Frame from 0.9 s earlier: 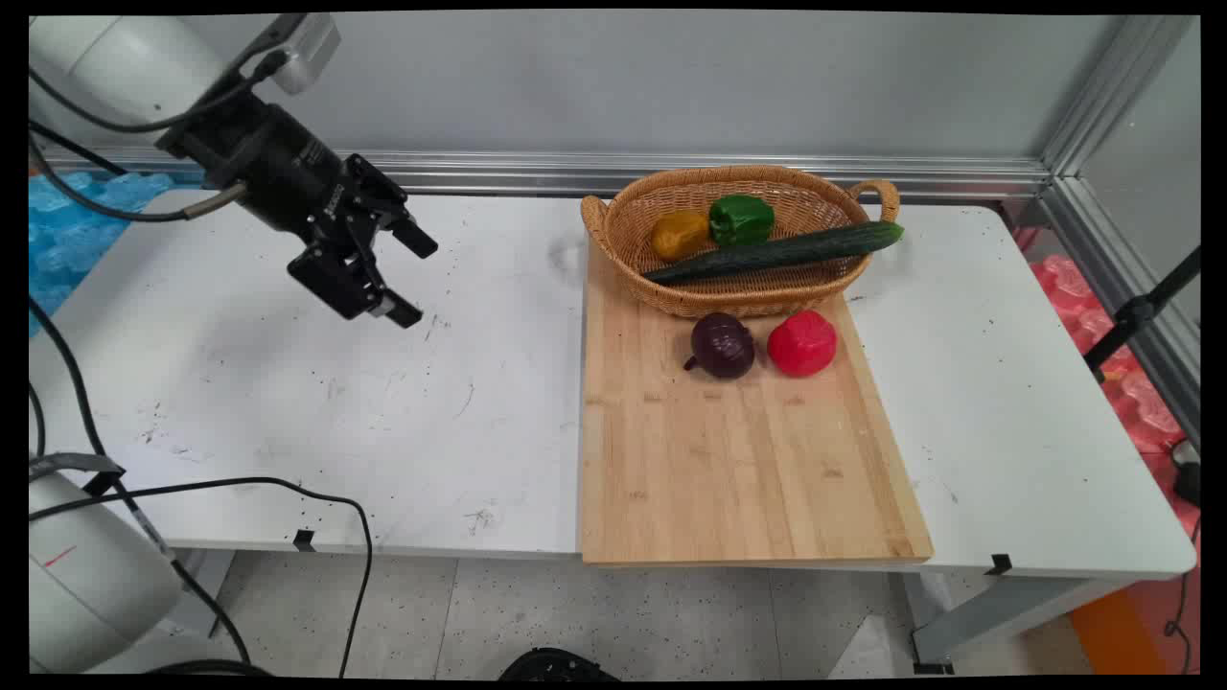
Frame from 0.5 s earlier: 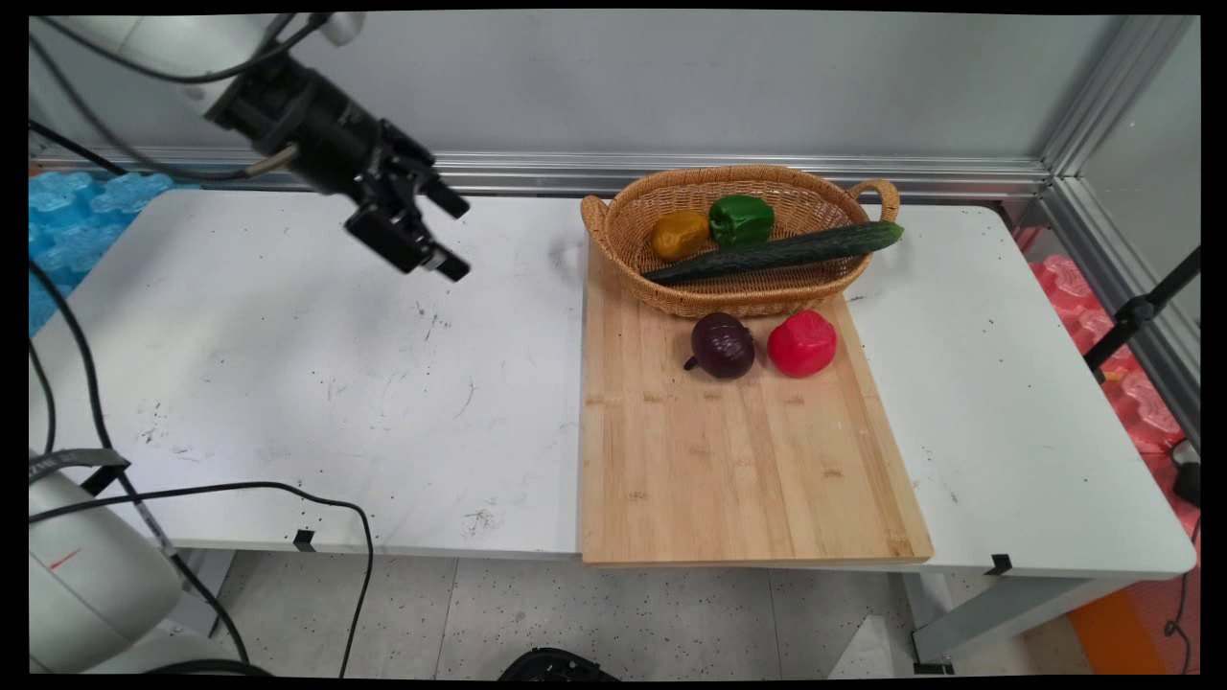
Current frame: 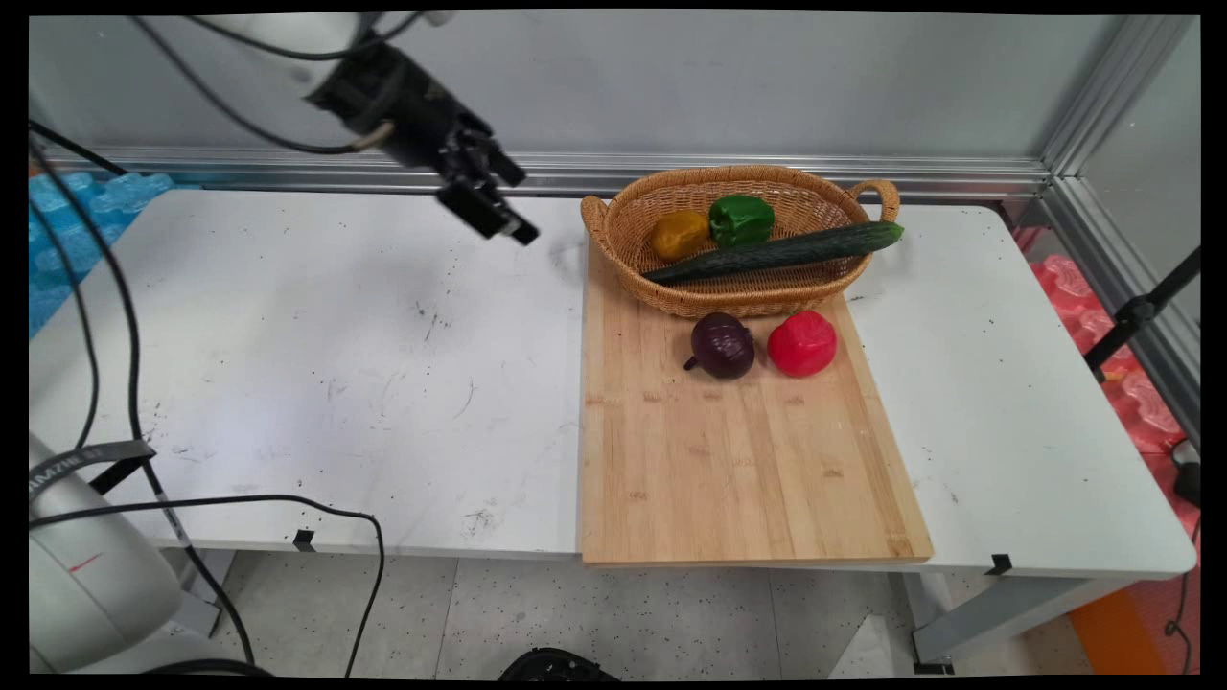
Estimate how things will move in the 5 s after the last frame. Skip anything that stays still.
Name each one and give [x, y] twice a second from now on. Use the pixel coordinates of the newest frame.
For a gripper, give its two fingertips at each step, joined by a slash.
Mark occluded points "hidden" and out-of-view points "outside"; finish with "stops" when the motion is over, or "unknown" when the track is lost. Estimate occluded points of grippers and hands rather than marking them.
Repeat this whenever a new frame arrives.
long green cucumber: [780, 251] [780, 251] [780, 251] [780, 251] [780, 251] [781, 249] [786, 220] [806, 188] [815, 203] [801, 268] [778, 334]
black robot gripper: [531, 236]/[521, 178] [615, 220]/[599, 168] [672, 235]/[657, 186] [720, 255]/[708, 209] [750, 268]/[741, 225] [765, 272]/[757, 232] [768, 243]/[760, 212] [787, 215]/[779, 184] [788, 235]/[781, 199] [763, 296]/[762, 258] [734, 360]/[738, 321]

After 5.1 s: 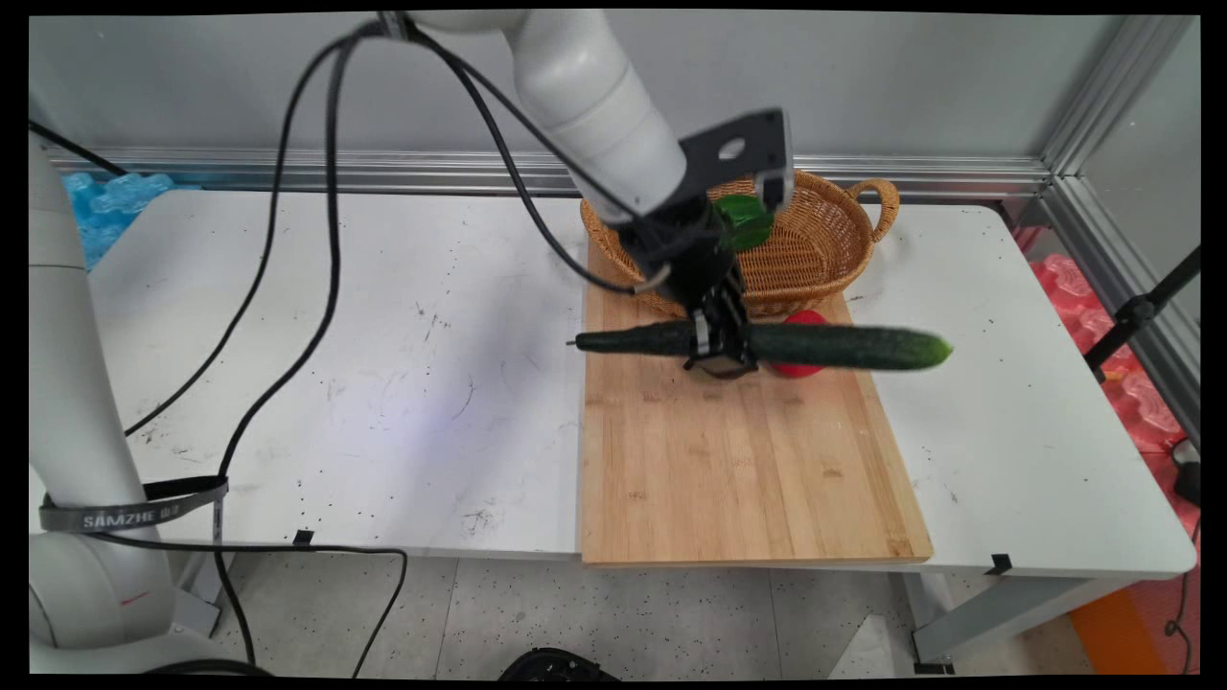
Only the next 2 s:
long green cucumber: [774, 343] [745, 390] [727, 413] [718, 424] [717, 429]
black robot gripper: [730, 368]/[734, 330] [714, 405]/[722, 371] [701, 427]/[710, 392] [692, 442]/[704, 399] [688, 456]/[706, 397]

